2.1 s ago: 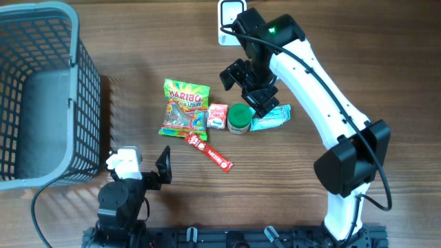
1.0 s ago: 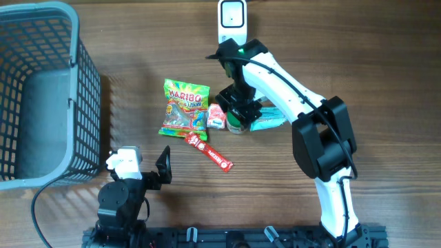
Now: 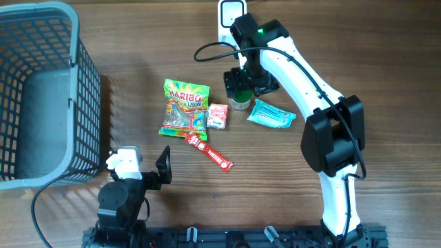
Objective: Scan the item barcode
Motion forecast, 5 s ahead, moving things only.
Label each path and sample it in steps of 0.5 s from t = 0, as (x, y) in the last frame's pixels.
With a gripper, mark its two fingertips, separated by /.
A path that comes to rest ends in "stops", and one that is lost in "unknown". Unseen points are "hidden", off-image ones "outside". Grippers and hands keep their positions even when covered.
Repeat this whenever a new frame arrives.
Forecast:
green-lidded jar: (240, 94) (240, 94) (240, 94) (242, 95) (236, 90) (220, 82) (190, 106) (166, 125) hidden hidden hidden
robot's right gripper: (231, 97)/(262, 92) (227, 81)/(259, 81) (226, 95)/(257, 95) (231, 99)/(252, 100) (223, 92)/(244, 94) (205, 80)/(224, 91) (156, 124)/(178, 132) (147, 124)/(170, 133) (206, 44)/(235, 48) outside outside/(243, 0)

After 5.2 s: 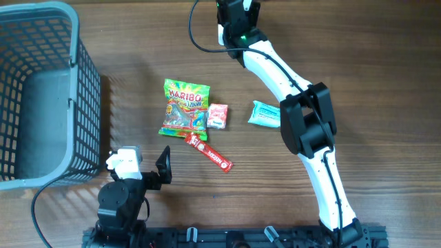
teal wipes packet: (272, 115) (272, 115) (272, 115) (272, 115) (272, 115) hidden (269, 118) (262, 118) (259, 114) (243, 101) (226, 87)
robot's right gripper: outside/(249, 1) (378, 8)/(401, 20) (420, 94)/(437, 112) (409, 51)/(437, 77) (275, 95)/(312, 86) (260, 130)/(285, 112) (269, 115)/(269, 115) (243, 116)/(272, 101) (254, 123)/(265, 117) (233, 121)/(236, 121) (200, 105)/(200, 105)

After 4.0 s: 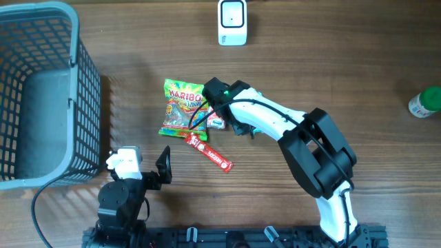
green-lidded jar: (426, 103) (426, 103) (426, 103) (426, 103) (426, 103) (426, 103) (426, 103) (426, 103) (425, 100) (422, 93) (419, 87)
teal wipes packet: (259, 114) (242, 100) (225, 86) (208, 72) hidden hidden hidden (411, 23) hidden hidden (440, 122)
robot's right gripper: (256, 122)/(265, 117) (232, 124)/(235, 123) (199, 103)/(200, 104) (208, 76)/(209, 76) outside (222, 19)/(224, 17) (297, 25)/(300, 24) (426, 65)/(428, 67) outside (439, 94)/outside (329, 36)/(351, 56)

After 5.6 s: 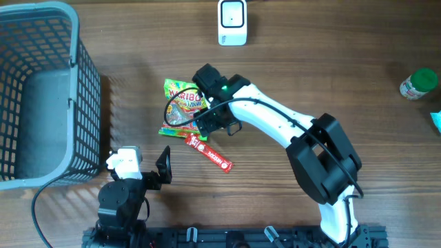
small pink tissue pack: hidden hidden hidden hidden (220, 114) hidden hidden (227, 131) (220, 132) (209, 88) hidden
robot's right gripper: (204, 129)/(229, 118) (214, 141)/(227, 114) (214, 128)/(225, 103) (215, 130)/(225, 110) (213, 128)/(221, 108) (212, 125)/(218, 110) (222, 121)/(223, 120) (227, 124)/(229, 125) (216, 126)/(217, 127) (212, 100)/(213, 100) (215, 1)/(217, 1)

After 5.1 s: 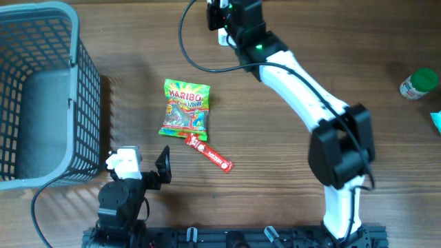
Haribo candy bag: (185, 110) (185, 110) (185, 110) (185, 110) (185, 110) (185, 110) (183, 107) (206, 116) (226, 111) (246, 106) (265, 101)
robot's right gripper: outside (222, 7)/(224, 6) (234, 26)/(235, 26) (381, 83)/(383, 83) (381, 97)/(410, 115) (203, 92)/(229, 84) (178, 121)/(202, 104) (209, 117)/(210, 117) (260, 114)/(260, 114) (230, 101)/(230, 101) (266, 96)/(267, 96)

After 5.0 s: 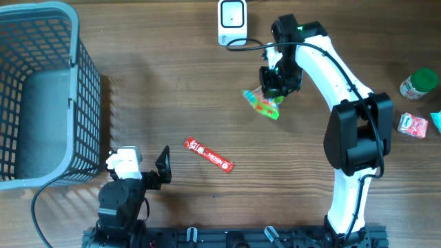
small pink tissue pack: (413, 125) (413, 125) (413, 125) (413, 125) (414, 126) (418, 131) (422, 135) stops
Haribo candy bag: (265, 101) (245, 31) (244, 5) (309, 41) (386, 91) (398, 99) (411, 107) stops
red Nescafe stick sachet: (209, 154) (209, 154) (209, 154) (209, 154) (209, 154) (209, 154) (209, 154) (209, 154) (218, 152) (233, 149) (233, 149)
robot's right gripper: (266, 96)/(267, 96) (265, 14)/(265, 14) (248, 8)/(248, 8) (282, 49)/(282, 49) (389, 101)/(390, 101) (331, 48)/(361, 64) (197, 162)/(223, 147) (207, 158)/(207, 158) (202, 159)/(203, 159) (221, 121)/(249, 125) (228, 146)/(245, 156)

